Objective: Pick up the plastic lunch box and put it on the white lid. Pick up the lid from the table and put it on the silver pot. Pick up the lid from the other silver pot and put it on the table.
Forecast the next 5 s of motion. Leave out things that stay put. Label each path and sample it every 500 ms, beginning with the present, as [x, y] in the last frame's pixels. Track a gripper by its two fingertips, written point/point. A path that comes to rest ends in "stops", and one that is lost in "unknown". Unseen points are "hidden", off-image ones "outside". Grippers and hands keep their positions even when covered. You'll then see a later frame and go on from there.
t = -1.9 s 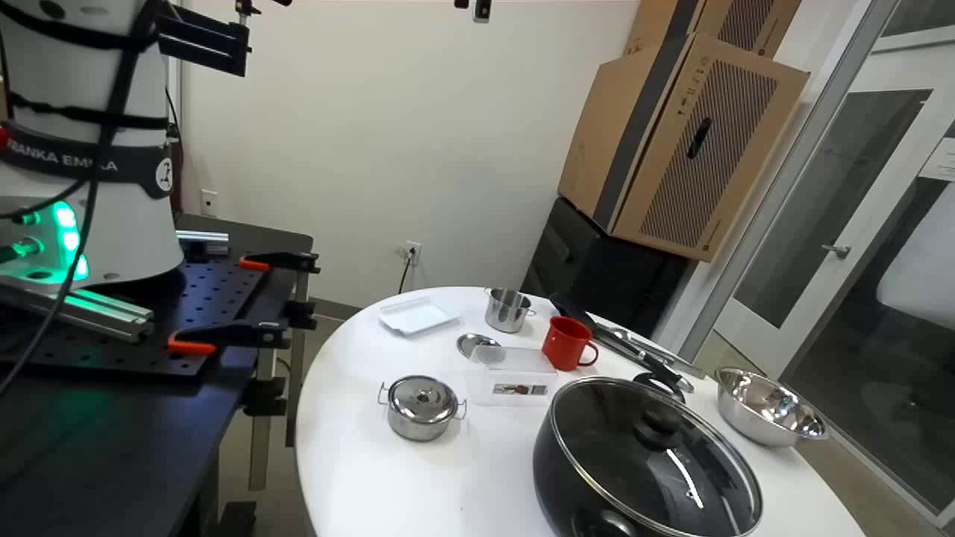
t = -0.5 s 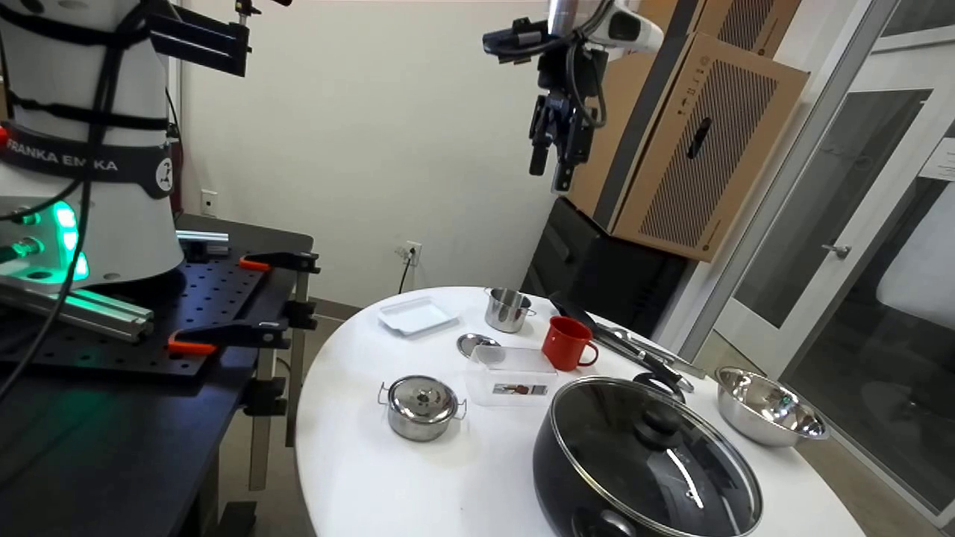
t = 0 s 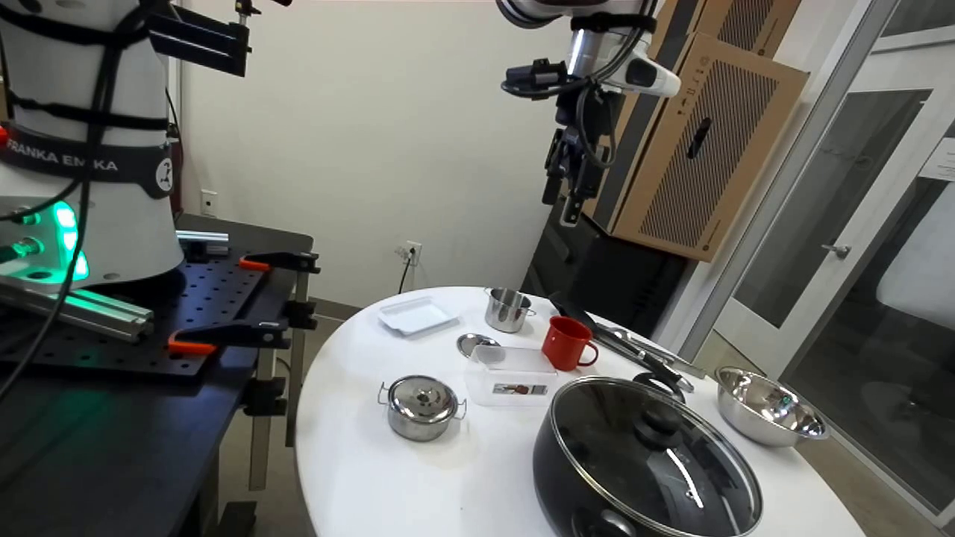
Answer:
gripper: [569, 227]/[550, 207] [568, 228]/[550, 208] [550, 289]/[532, 265] [534, 339]/[515, 310] [540, 347]/[515, 317] [535, 349]/[511, 320] [526, 361]/[503, 331] [528, 364]/[504, 335] [527, 370]/[506, 340] [525, 374]/[507, 345] [524, 378]/[507, 349]

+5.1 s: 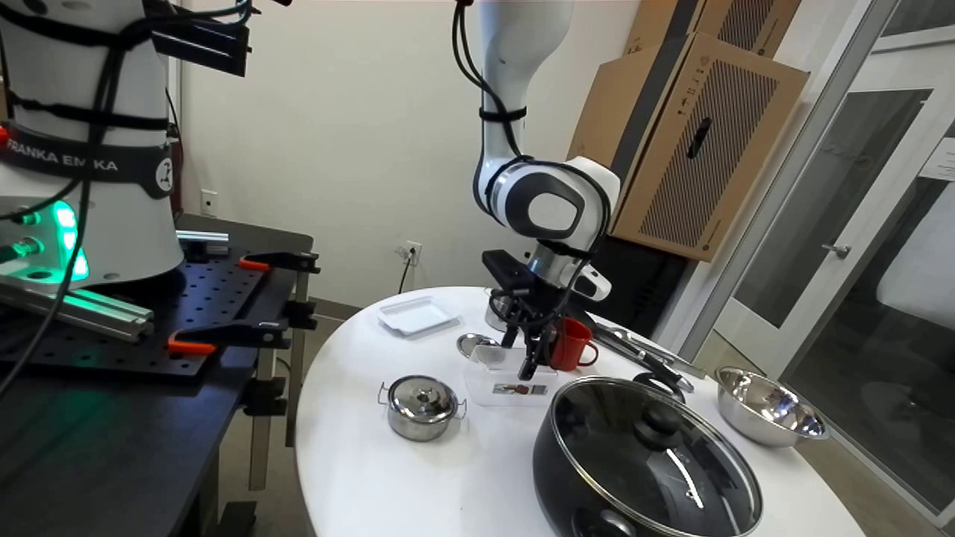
clear plastic lunch box: [510, 376] [510, 376] [512, 375] [499, 362] [475, 342] [451, 322] [437, 312] [425, 303] [414, 299] [408, 293] [407, 291]
gripper: [524, 379]/[506, 350] [521, 387]/[505, 358] [522, 388]/[508, 361] [528, 371]/[510, 345] [507, 345]/[481, 324] [476, 323]/[445, 308] [463, 315]/[431, 301] [453, 308]/[421, 293] [439, 304]/[408, 289] [428, 300]/[400, 282] [428, 299]/[403, 280]

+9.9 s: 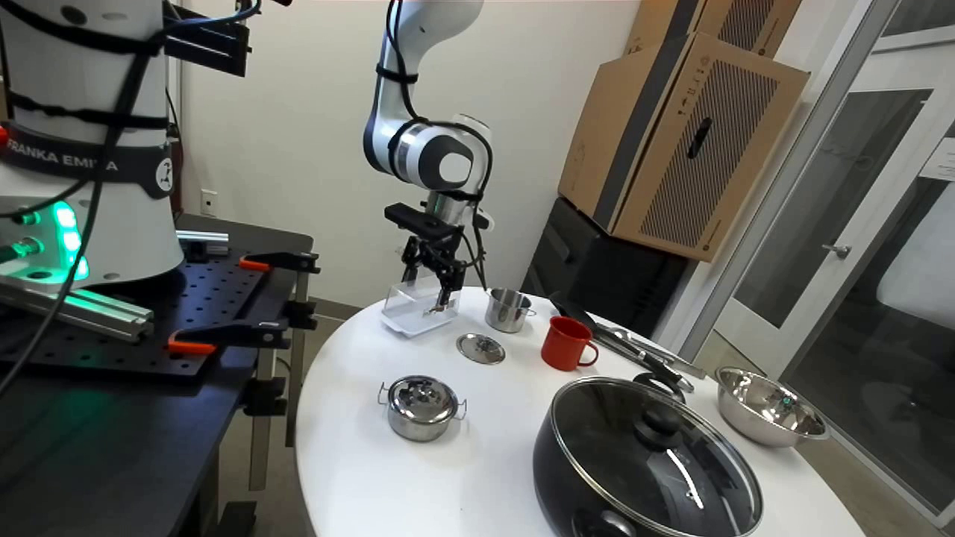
gripper: [441, 305]/[412, 286] [450, 293]/[421, 275] [466, 276]/[438, 256] [506, 286]/[469, 269] [527, 312]/[483, 299] [523, 317]/[479, 304] [502, 338]/[464, 319] [503, 342]/[466, 323] [500, 347]/[466, 327] stops

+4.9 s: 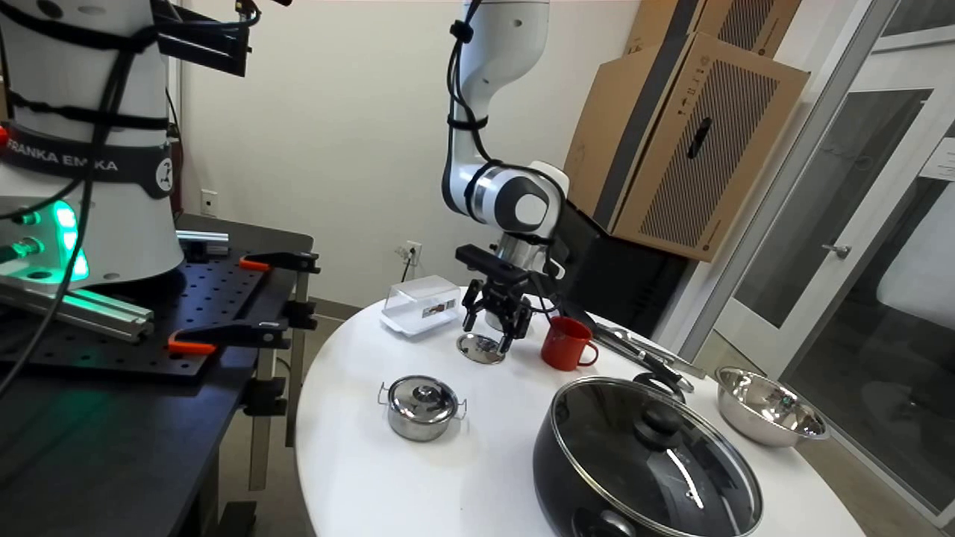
small round silver lid: [480, 348] [480, 348] [480, 348] [483, 347] [498, 337] [510, 316] [515, 294] stops
gripper: [500, 353]/[469, 332] [492, 353]/[470, 338] [480, 346]/[477, 344] [480, 345]/[480, 345] [497, 336]/[497, 336] [509, 314]/[508, 314] [514, 290]/[514, 290] stops

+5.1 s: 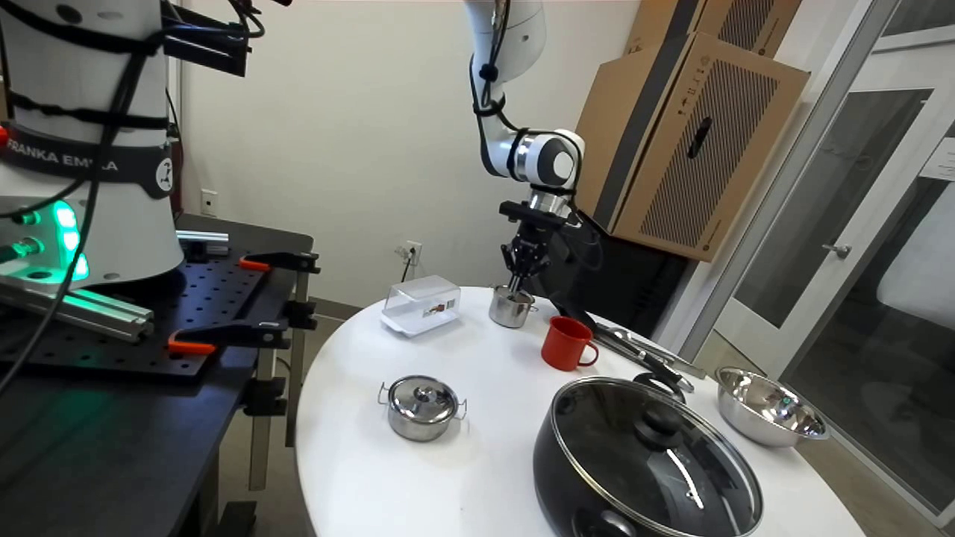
gripper: [516, 293]/[516, 292] [515, 291]/[515, 290] [516, 291]/[516, 290] [516, 293]/[514, 293] [525, 298]/[504, 290] [540, 294]/[506, 281] [532, 319]/[494, 302] [522, 334]/[482, 315] [521, 340]/[484, 318] [514, 361]/[480, 330] [508, 356]/[474, 323]

